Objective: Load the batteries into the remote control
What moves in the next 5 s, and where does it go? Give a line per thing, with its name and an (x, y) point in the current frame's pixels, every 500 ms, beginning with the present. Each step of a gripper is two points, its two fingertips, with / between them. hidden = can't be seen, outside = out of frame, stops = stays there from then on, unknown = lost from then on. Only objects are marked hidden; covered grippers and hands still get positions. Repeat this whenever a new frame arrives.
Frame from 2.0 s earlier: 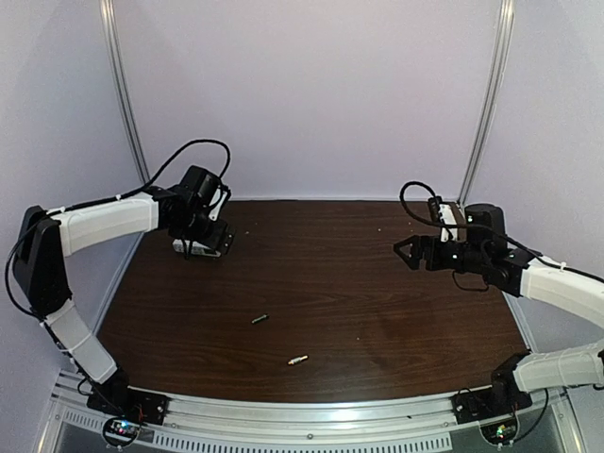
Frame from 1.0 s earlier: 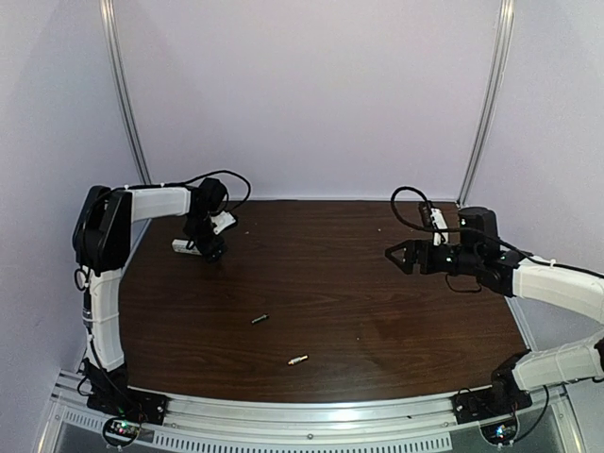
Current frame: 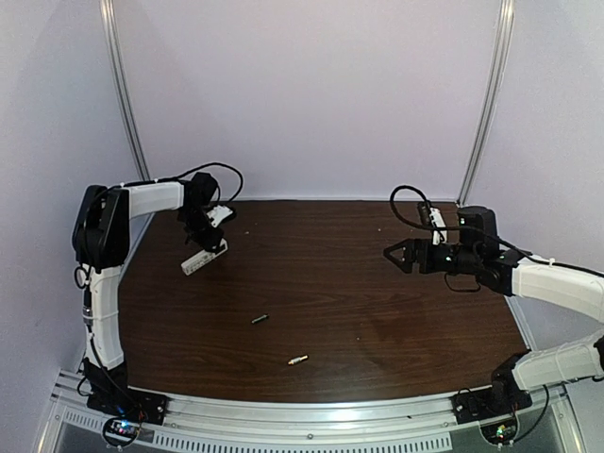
white remote control: (205, 258) (213, 265) (222, 272) (230, 278) (251, 273) (314, 257) (333, 253) (334, 254) (334, 258) (336, 262) (340, 262)
robot's left gripper: (213, 248)/(219, 252) (216, 262)/(224, 267) (224, 274)/(231, 278) (227, 281)/(236, 286) (235, 281)/(240, 285) (303, 258)/(308, 265) (318, 262)/(323, 270) (321, 261)/(325, 269) (321, 258)/(335, 280) (304, 243)/(321, 277) (318, 276)/(324, 297)
robot's right gripper: (385, 253)/(407, 252) (384, 252)/(407, 252) (399, 233)/(425, 233) (401, 232)/(428, 232) (382, 234)/(403, 239) (363, 235)/(374, 242) (346, 249)/(354, 255) (344, 245)/(348, 249) (344, 246)/(347, 249) (352, 250)/(352, 248) (360, 250)/(355, 245)

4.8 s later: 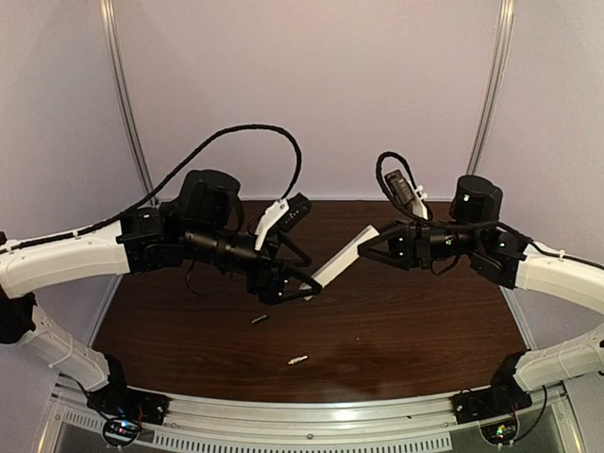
white remote control: (340, 262) (338, 261) (335, 256) (331, 249) (332, 244) (335, 247) (337, 249) (337, 253) (339, 250) (340, 254) (348, 247)
white battery cover: (322, 279) (320, 278) (318, 273) (316, 265) (318, 259) (321, 262) (319, 267) (319, 270) (320, 268) (322, 272) (330, 265)
robot's left gripper: (310, 264)/(320, 290) (325, 288)/(327, 298) (312, 266)/(318, 277) (306, 264)/(317, 278) (309, 259)/(320, 273) (312, 261)/(323, 275) (294, 241)/(317, 261) (315, 268)/(328, 276) (321, 267)/(331, 273) (323, 261)/(333, 264) (323, 263)/(330, 266)
robot's right gripper: (358, 250)/(355, 246) (359, 252)/(355, 245) (358, 238)/(358, 226) (347, 225)/(355, 231) (342, 233)/(349, 240) (338, 234)/(340, 236) (344, 234)/(346, 236) (344, 237)/(345, 239) (346, 235)/(347, 236) (346, 238)/(347, 239) (355, 232)/(356, 233)

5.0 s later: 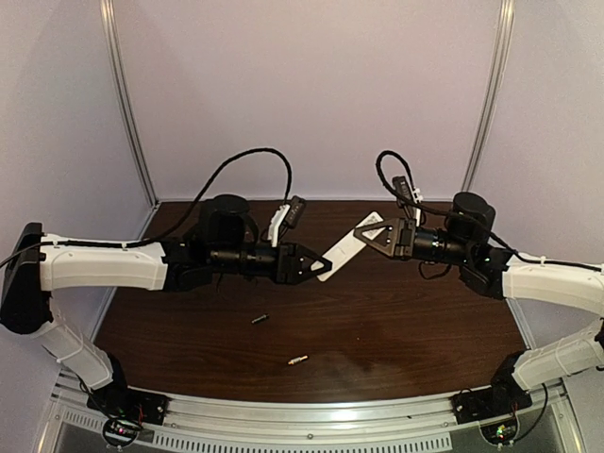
white remote control: (348, 246) (351, 246) (355, 244) (358, 243) (358, 241) (358, 246) (358, 249) (356, 252) (357, 252) (364, 247) (376, 243)
white battery cover: (330, 264) (333, 263) (337, 262) (339, 261) (338, 258) (340, 262) (341, 265) (338, 268) (335, 270) (330, 285) (331, 314)
robot's left gripper: (323, 263)/(330, 266) (320, 266)/(331, 268) (325, 266)/(331, 267) (328, 267)/(332, 270) (323, 266)/(336, 268) (326, 268)/(340, 261) (333, 271)/(349, 259) (335, 269)/(350, 256) (335, 272)/(346, 263) (334, 276)/(341, 270) (328, 278)/(329, 277)
robot's right gripper: (355, 232)/(356, 233) (358, 233)/(359, 234) (362, 229)/(362, 230) (366, 227)/(366, 229) (367, 223)/(367, 225) (364, 234)/(366, 236) (363, 237)/(365, 238) (360, 239)/(363, 240) (362, 240)/(364, 241) (368, 234)/(371, 235) (388, 227)/(392, 229)

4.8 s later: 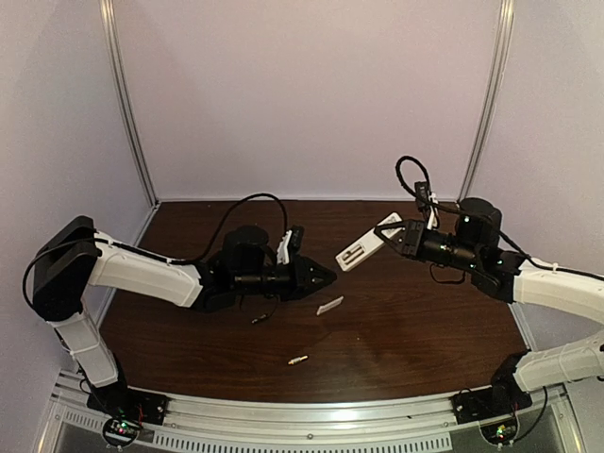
white remote control: (370, 242) (386, 245) (390, 254) (389, 266) (389, 276) (389, 280) (389, 283) (389, 285) (388, 286) (387, 286) (374, 292)
white battery cover: (330, 305) (331, 328) (331, 337) stops
dark battery: (260, 319) (260, 319) (260, 319) (260, 319) hidden hidden (260, 319) (260, 319) (260, 319) (274, 308) (299, 295)
robot's left gripper: (331, 280)/(335, 277) (307, 288)/(311, 287) (261, 282)/(278, 287) (251, 299)/(266, 308) (251, 311)/(262, 319) (274, 330)/(283, 341) (251, 303)/(262, 312) (252, 310)/(261, 319) (261, 317)/(264, 321) (269, 320)/(270, 322) (299, 298)/(300, 301)
robot's right gripper: (377, 229)/(379, 231) (403, 222)/(406, 224) (397, 241)/(398, 242) (395, 251)/(396, 252) (394, 261)/(395, 262) (394, 267)/(395, 267) (394, 269)/(395, 269) (394, 271)/(395, 271) (393, 272)/(394, 272) (392, 273)/(393, 273) (379, 277)/(380, 278)

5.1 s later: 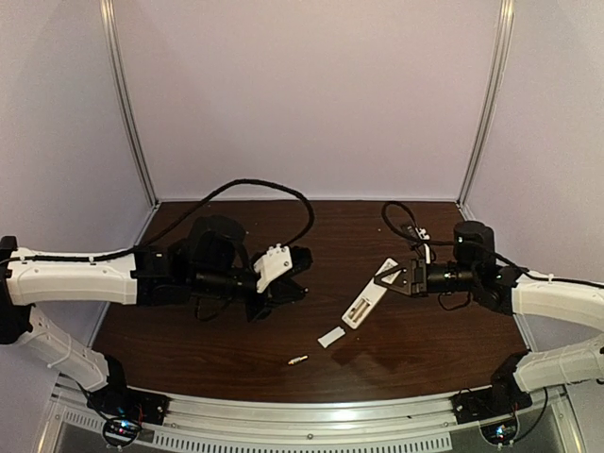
white remote control: (372, 293) (362, 296) (361, 296) (361, 297) (362, 295) (364, 295) (364, 293) (364, 292) (363, 294) (361, 298) (358, 306)
dark battery: (303, 293) (336, 295) (352, 303) (353, 304) (351, 306) (352, 306) (351, 305) (351, 305) (349, 307) (348, 312) (346, 321)
robot's left gripper: (302, 293)/(303, 296) (335, 294)/(336, 297) (353, 302)/(354, 305) (354, 301)/(356, 304) (351, 301)/(352, 304) (350, 303)/(352, 305) (350, 301)/(352, 304) (346, 299)/(351, 305) (336, 295)/(347, 309) (333, 296)/(340, 311) (330, 310)/(330, 326)
robot's right gripper: (375, 280)/(376, 281) (366, 282)/(368, 285) (364, 282)/(367, 285) (365, 284)/(367, 286) (365, 281)/(368, 284) (367, 280)/(370, 283) (367, 279)/(370, 282) (368, 277)/(371, 280) (367, 281)/(370, 284) (365, 285)/(369, 288) (360, 293)/(363, 295)

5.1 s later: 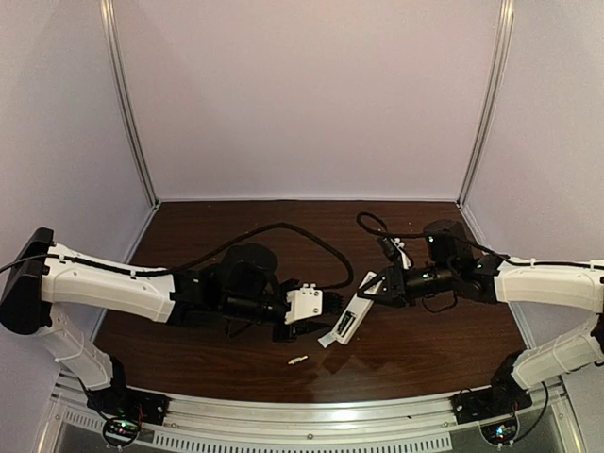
white remote control: (357, 308) (354, 315) (351, 315) stops
dark battery: (345, 323) (343, 331) (340, 332) (339, 333) (338, 335) (338, 336) (339, 337) hidden hidden hidden hidden
robot's left gripper: (331, 311)/(331, 327) (343, 311)/(342, 326) (347, 320)/(346, 328) (346, 322)/(344, 333) (347, 326)/(345, 338) (348, 313)/(344, 338) (345, 307)/(342, 335) (344, 314)/(341, 340) (344, 321)/(341, 339) (346, 326)/(345, 336) (347, 328)/(346, 332)
robot's right gripper: (358, 294)/(361, 296) (354, 301)/(357, 303) (351, 302)/(354, 304) stops

